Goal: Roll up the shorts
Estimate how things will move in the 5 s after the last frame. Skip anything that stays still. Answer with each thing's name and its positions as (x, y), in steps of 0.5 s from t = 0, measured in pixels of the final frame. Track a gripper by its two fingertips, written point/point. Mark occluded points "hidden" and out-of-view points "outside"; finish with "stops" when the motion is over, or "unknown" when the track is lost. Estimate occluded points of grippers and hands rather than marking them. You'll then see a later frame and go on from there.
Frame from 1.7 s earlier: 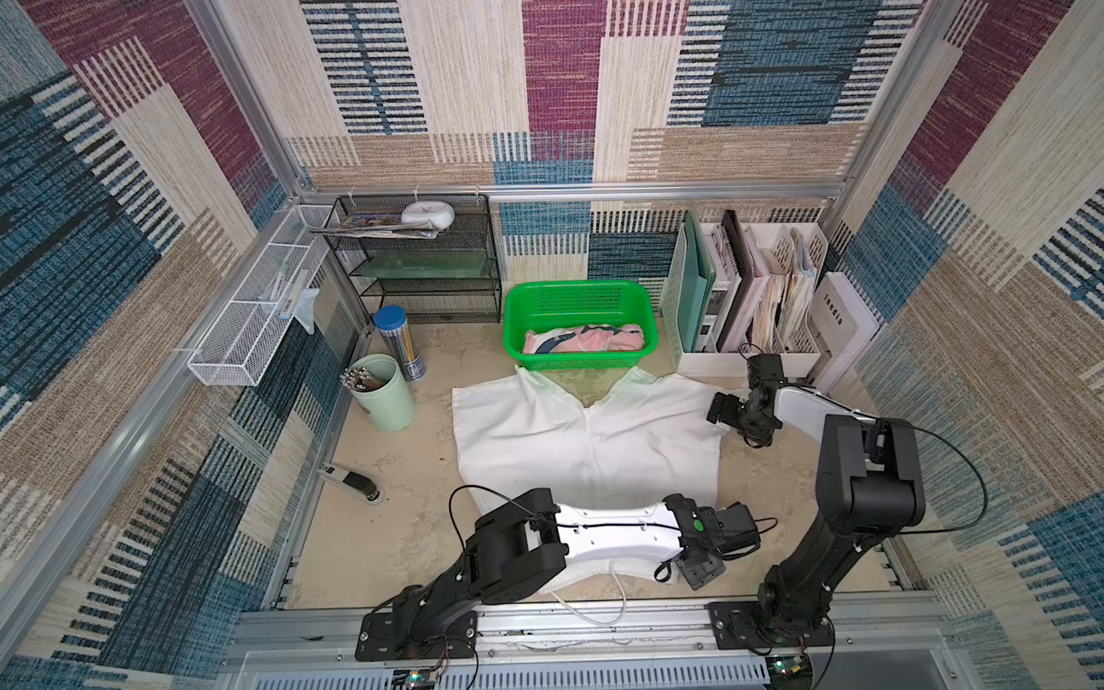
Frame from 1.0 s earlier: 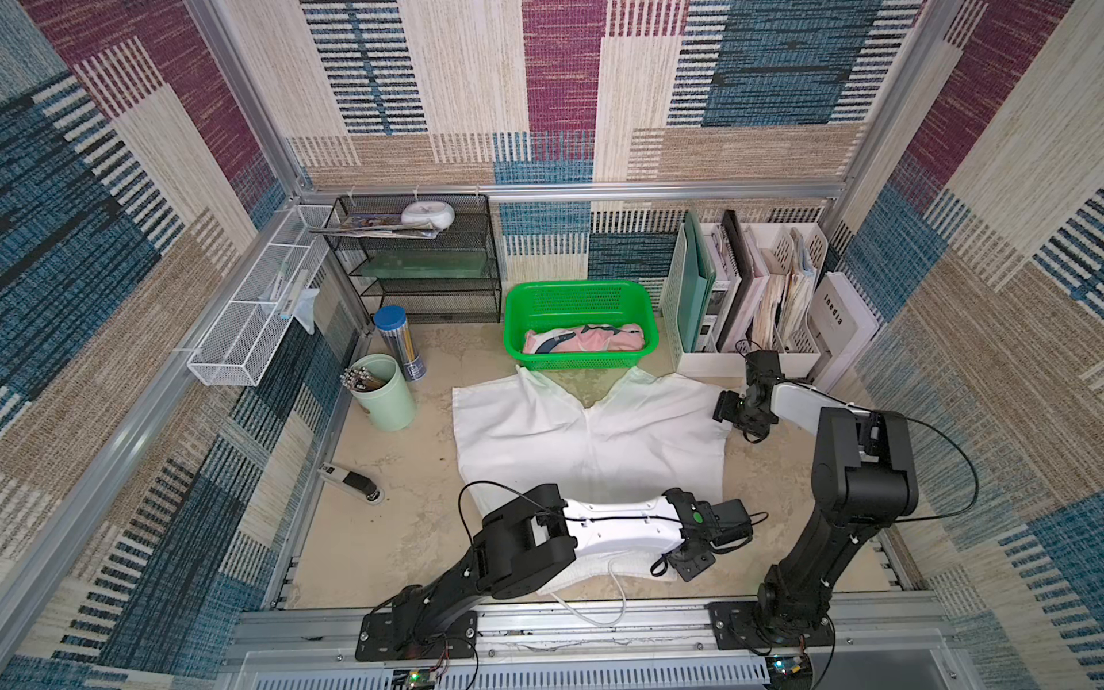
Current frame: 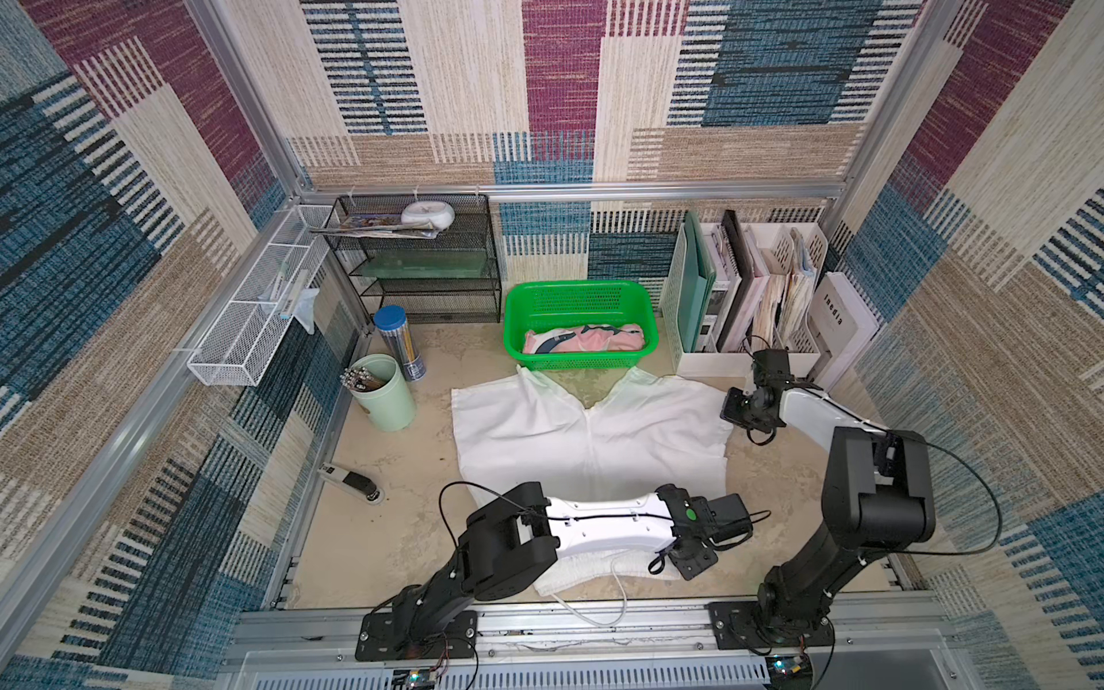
white shorts: (592, 464) (574, 466) (560, 467) (555, 463) (558, 462) (596, 462) (624, 462) (620, 463) (611, 465) (603, 466) (596, 469)
robot's left gripper: (685, 550)/(687, 553) (688, 518)/(690, 521) (626, 523)/(628, 525) (595, 530)/(596, 532) (596, 530)/(598, 532) (605, 532)/(607, 534) (614, 528)/(616, 530) (605, 521)/(608, 522) (589, 523)/(591, 525) (567, 529)/(570, 531) (553, 528)/(556, 529)
robot's right gripper: (730, 415)/(731, 416) (675, 370)/(677, 371) (576, 390)/(577, 389) (550, 433)/(551, 432) (569, 450)/(570, 449) (617, 447)/(619, 447) (653, 400)/(655, 400) (637, 356)/(639, 356) (596, 350)/(597, 350) (574, 368)/(575, 368) (547, 378)/(556, 376)

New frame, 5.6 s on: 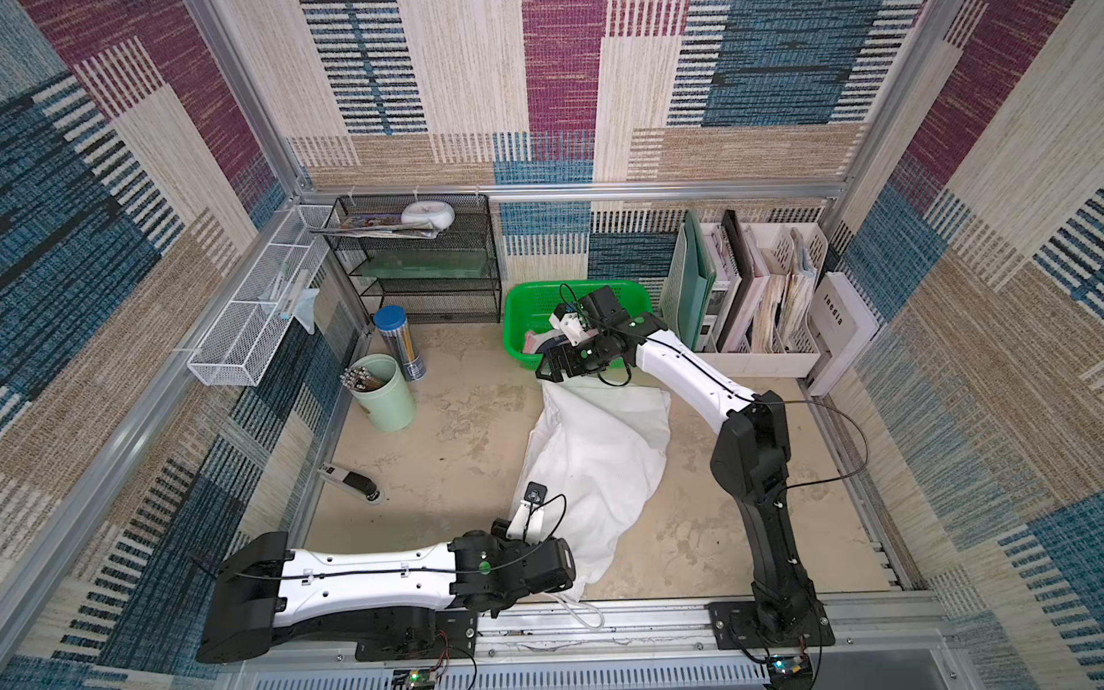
white shorts: (590, 473) (586, 478) (586, 480) (586, 480) (597, 463) (607, 454) (608, 450) (604, 446) stops
robot's left gripper: (515, 525)/(549, 538) (501, 482)/(551, 499) (549, 463)/(550, 464) (572, 470)/(573, 471) (572, 464)/(573, 465) (565, 451)/(566, 452) (558, 431)/(559, 432) (558, 397)/(559, 398) (574, 458)/(575, 459) (563, 516)/(565, 516) (562, 502)/(564, 503)
robot's right gripper: (538, 374)/(568, 367) (591, 402)/(624, 395) (629, 459)/(646, 457) (645, 467)/(646, 467) (642, 435)/(647, 435) (638, 407)/(648, 406) (630, 403)/(651, 403) (630, 386)/(666, 385) (643, 440)/(677, 444) (644, 496)/(674, 510) (639, 501)/(666, 516)

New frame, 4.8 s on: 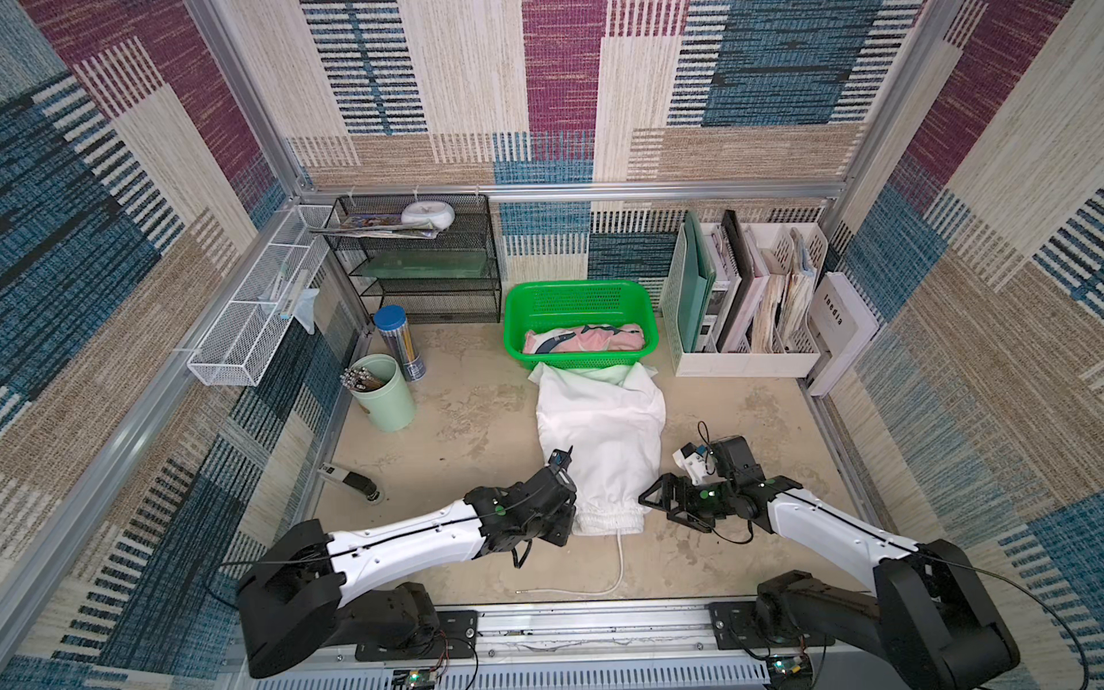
robot's left gripper: (562, 513)/(564, 514) (567, 511)/(568, 512) (588, 497)/(590, 498) (584, 517)/(586, 518) (590, 514)/(591, 515) (590, 514)/(591, 515) (590, 515)/(591, 516) (591, 514)/(592, 515) (591, 514)/(593, 515) (572, 499)/(591, 510) (567, 473)/(598, 517)
robot's right gripper: (640, 500)/(669, 515) (637, 501)/(662, 517) (635, 505)/(659, 519) (632, 510)/(654, 522) (626, 514)/(644, 525) (621, 512)/(637, 525) (616, 512)/(630, 524) (617, 512)/(628, 522) (619, 505)/(626, 511) (628, 492)/(631, 494) (627, 474)/(630, 476)

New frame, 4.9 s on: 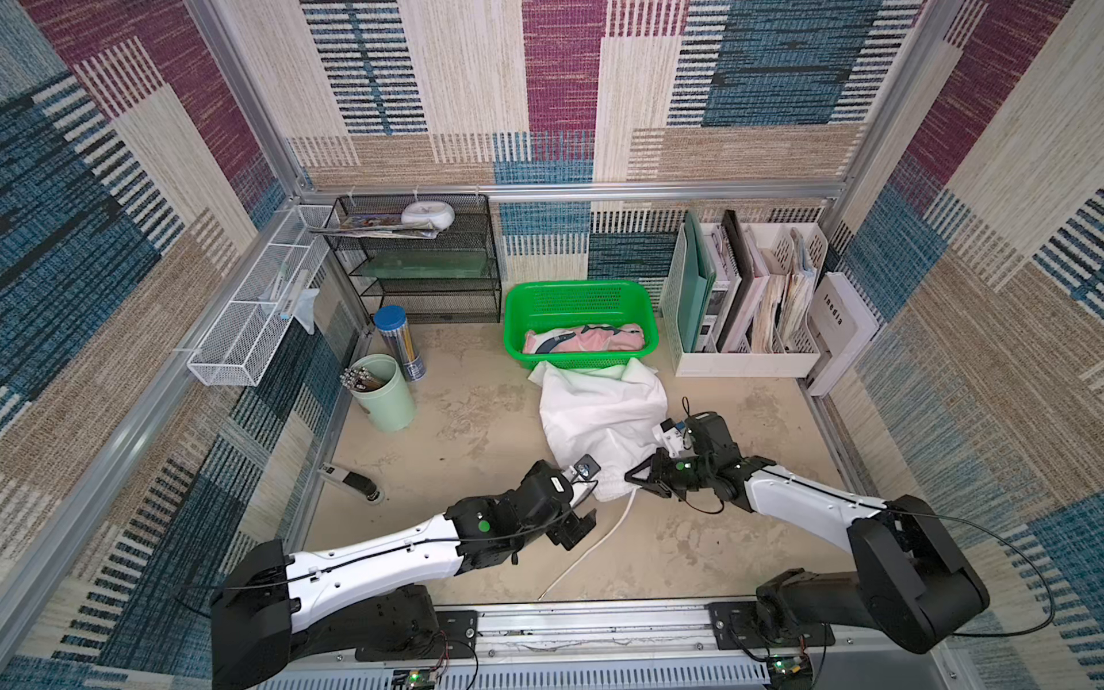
white shorts: (604, 424) (605, 423) (605, 422) (606, 421) (607, 421) (607, 421) (605, 422) (602, 428) (606, 438) (611, 445) (612, 449)
robot's left gripper: (561, 471)/(593, 510) (599, 473)/(619, 518) (607, 466)/(624, 504) (607, 469)/(619, 492) (608, 472)/(617, 489) (607, 479)/(609, 482) (600, 477)/(602, 480) (596, 492)/(599, 496) (594, 508)/(596, 513) (605, 519)/(606, 522) (598, 534)/(600, 535)
robot's right gripper: (627, 475)/(629, 477) (628, 474)/(630, 476) (627, 474)/(630, 477) (629, 474)/(631, 477) (632, 469)/(634, 471) (631, 469)/(634, 472) (626, 474)/(628, 477) (622, 459)/(643, 470) (644, 447)/(675, 450) (654, 441)/(685, 431) (640, 465)/(661, 434)

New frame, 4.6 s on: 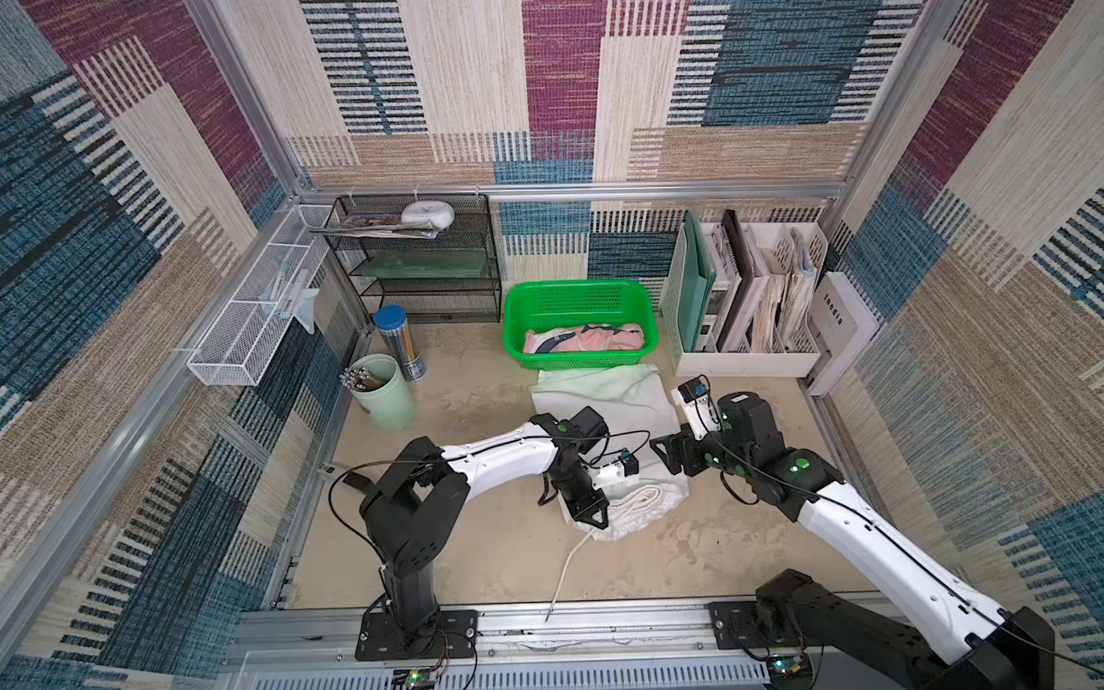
robot's left gripper: (603, 524)/(605, 527) (598, 533)/(599, 535) (598, 538)/(600, 539) (592, 534)/(594, 535) (590, 532)/(592, 534) (587, 529)/(589, 530) (587, 528)/(589, 530) (578, 511)/(588, 521) (557, 462)/(573, 479) (529, 437)/(549, 460) (537, 449)/(553, 479)
robot's right gripper: (652, 443)/(682, 428) (638, 478)/(656, 443) (638, 543)/(636, 497) (648, 557)/(637, 515) (642, 548)/(632, 509) (637, 530)/(630, 493) (627, 525)/(623, 504) (626, 520)/(626, 515) (622, 523)/(622, 518) (613, 520)/(613, 515) (602, 515)/(603, 512)

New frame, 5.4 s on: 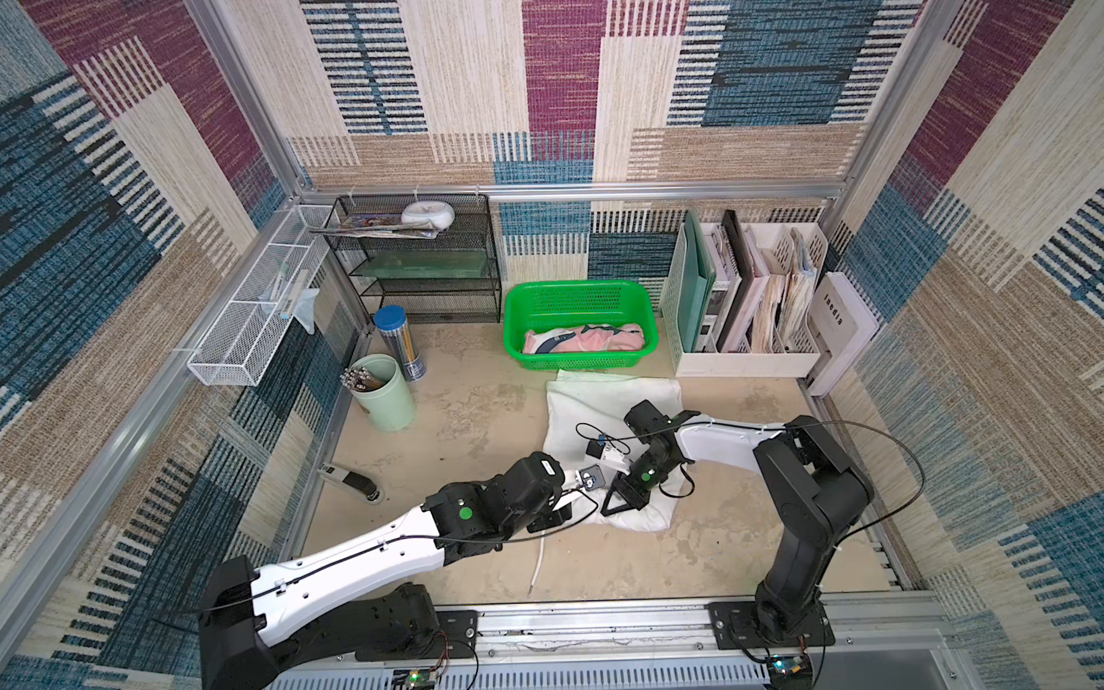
robot's left gripper: (556, 463)/(567, 494) (583, 483)/(587, 516) (592, 491)/(593, 524) (591, 489)/(592, 513) (592, 501)/(592, 505) (586, 507)/(586, 512) (584, 510)/(585, 515) stops
robot's right gripper: (603, 512)/(604, 510) (607, 506)/(608, 505) (607, 504)/(608, 503) (607, 503)/(608, 502) (608, 501)/(609, 500) (620, 460)/(633, 450) (649, 427)/(671, 409) (655, 447)/(677, 410) (638, 512)/(643, 464) (638, 546)/(634, 498) (635, 536)/(632, 492)

